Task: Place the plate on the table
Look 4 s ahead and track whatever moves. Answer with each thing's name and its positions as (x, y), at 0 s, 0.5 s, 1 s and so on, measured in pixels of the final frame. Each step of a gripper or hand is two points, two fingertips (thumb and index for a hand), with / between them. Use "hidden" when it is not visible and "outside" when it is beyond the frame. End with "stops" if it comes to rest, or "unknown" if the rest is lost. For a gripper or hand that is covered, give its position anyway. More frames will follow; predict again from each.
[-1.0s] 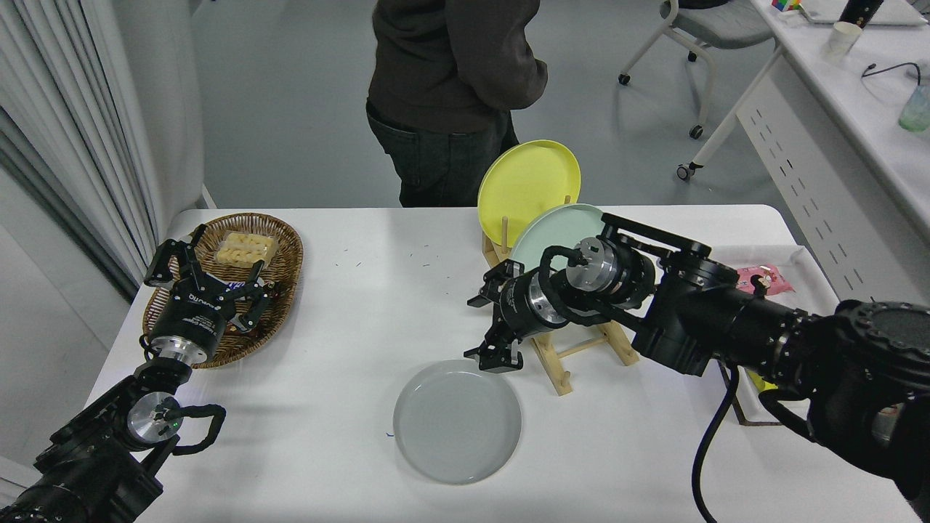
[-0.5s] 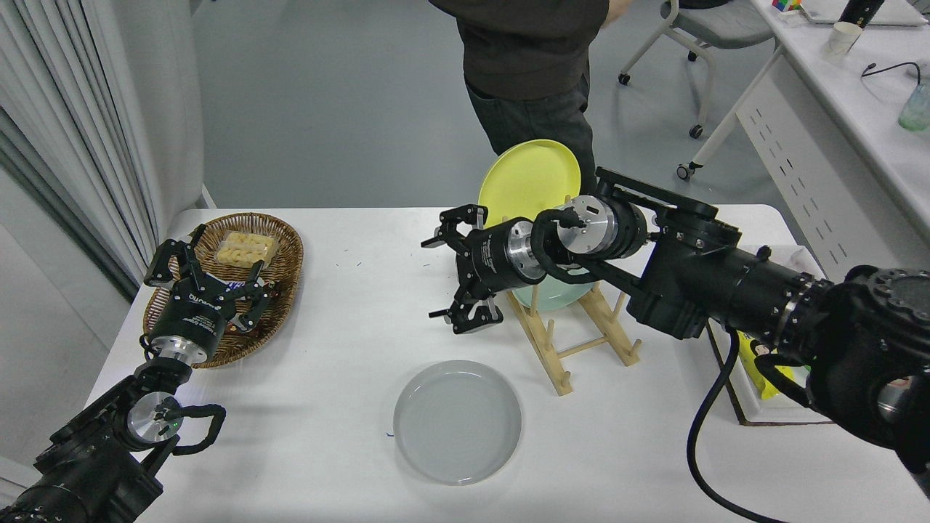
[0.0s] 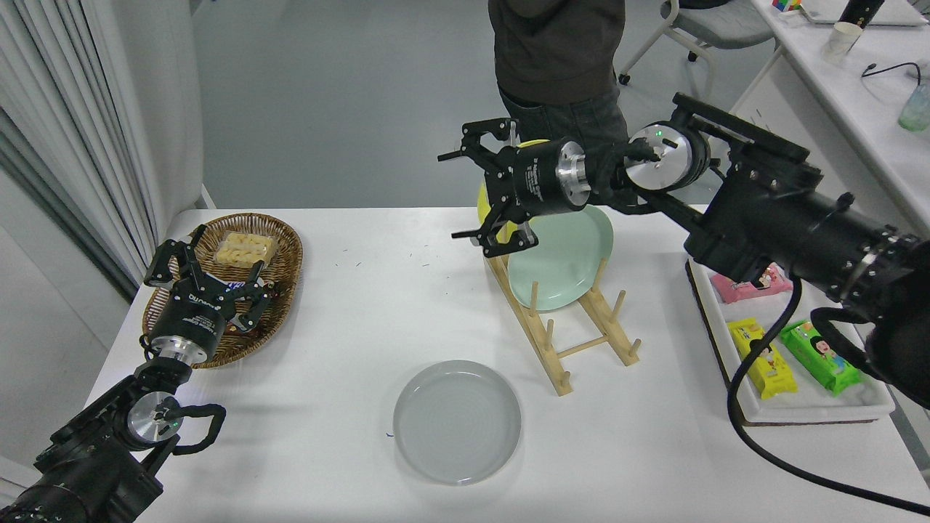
left hand: outside outside (488, 81)/(478, 92) outside (469, 86)/(462, 96) outside (394, 148)/(385, 147) (419, 129)/(411, 128) (467, 120)/(458, 121)
right hand: outside outside outside outside outside outside (609, 62)/(618, 61) (620, 83)/(628, 82) (610, 66)/(618, 65)
robot's right gripper: (442, 161)/(451, 231) (533, 84)/(532, 158) (618, 104)/(602, 176) (643, 119)/(611, 184) (654, 146)/(613, 198) (679, 207)/(636, 250) (679, 235)/(636, 280) (732, 227)/(679, 267) (815, 222)/(747, 249)

